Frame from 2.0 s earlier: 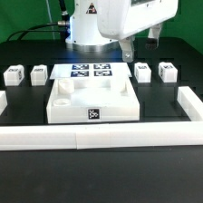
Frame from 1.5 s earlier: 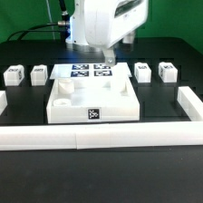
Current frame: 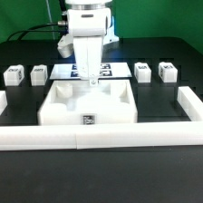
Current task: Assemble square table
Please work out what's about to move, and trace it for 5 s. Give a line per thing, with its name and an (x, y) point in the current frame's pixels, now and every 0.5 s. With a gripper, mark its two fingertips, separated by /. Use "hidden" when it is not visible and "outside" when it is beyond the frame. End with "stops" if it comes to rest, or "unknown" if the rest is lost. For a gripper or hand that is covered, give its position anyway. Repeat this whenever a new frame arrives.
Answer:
white square tabletop: (89, 102) (87, 102) (109, 105) (144, 108) (147, 108) stops
gripper: (93, 85)/(93, 83) (93, 84)/(93, 83) (113, 86)/(113, 85) (138, 90)/(138, 89) (139, 92)/(137, 87) (140, 96)/(136, 84) (140, 96)/(135, 84) (142, 75)/(148, 65) (155, 69)/(171, 61) (159, 66)/(186, 61) (160, 68)/(189, 64)

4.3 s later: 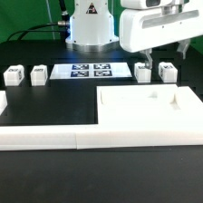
white table leg: (168, 72) (168, 72) (168, 72) (168, 72) (168, 72) (170, 72) (172, 72) (172, 68) (172, 48) (173, 39) (166, 38)
gripper: (153, 68)/(176, 61) (161, 68)/(189, 64) (160, 64)/(188, 63) (157, 64)/(184, 64) (161, 66)/(187, 67) (157, 71)/(182, 71) (164, 71)/(175, 71) (164, 70)/(175, 70) (161, 32)/(174, 31) (164, 40)/(177, 38) (156, 39)/(170, 36)

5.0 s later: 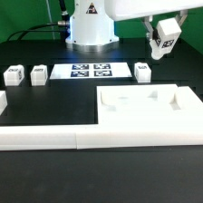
white table leg: (166, 38) (177, 38) (180, 53) (183, 67) (186, 82) (187, 90) (186, 94) (182, 94) (180, 94) (180, 94) (182, 93)
gripper: (156, 39)/(170, 36) (162, 38)/(178, 35) (162, 42)/(179, 41) (167, 59)/(184, 58) (177, 79)/(193, 77) (175, 85)/(190, 83) (174, 93)/(190, 90) (166, 94)/(197, 89) (164, 94)/(199, 89) (156, 73)/(193, 68) (173, 86)/outside

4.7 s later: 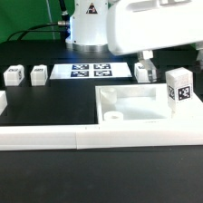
white table leg: (180, 94) (183, 93) (186, 92) (186, 93) (186, 93) (186, 94) stops
gripper: (160, 80)/(197, 73) (172, 90)/outside (179, 89)/(198, 84) (178, 88)/(197, 86) (179, 88)/(197, 91) (180, 88)/(197, 92) (189, 88)/(200, 94) (174, 89)/outside (168, 91)/outside (175, 90)/outside (176, 89)/(193, 92)

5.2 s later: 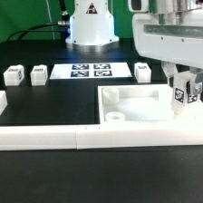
gripper: (177, 89)/(191, 93) (180, 88)/(190, 94) (171, 88)/outside (168, 90)/outside (176, 90)/(197, 89) (176, 88)/(191, 92) (185, 87)/(189, 92) (175, 87)/(201, 94) (167, 90)/outside (169, 91)/outside (178, 90)/(191, 95)

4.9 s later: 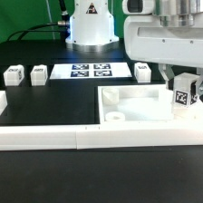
white square tabletop: (148, 108) (148, 108) (148, 108) (148, 108) (148, 108) (148, 108) (149, 107) (149, 102) (149, 106) (148, 108) (148, 108)
gripper: (177, 90)/(193, 94) (186, 89)/(190, 95) (181, 87)/(194, 98) (170, 88)/outside (164, 92)/outside (174, 92)/(193, 93) (176, 90)/(187, 95) (184, 87)/(181, 94) (184, 84)/(180, 97) (185, 61)/(185, 71) (185, 61)/(185, 72)

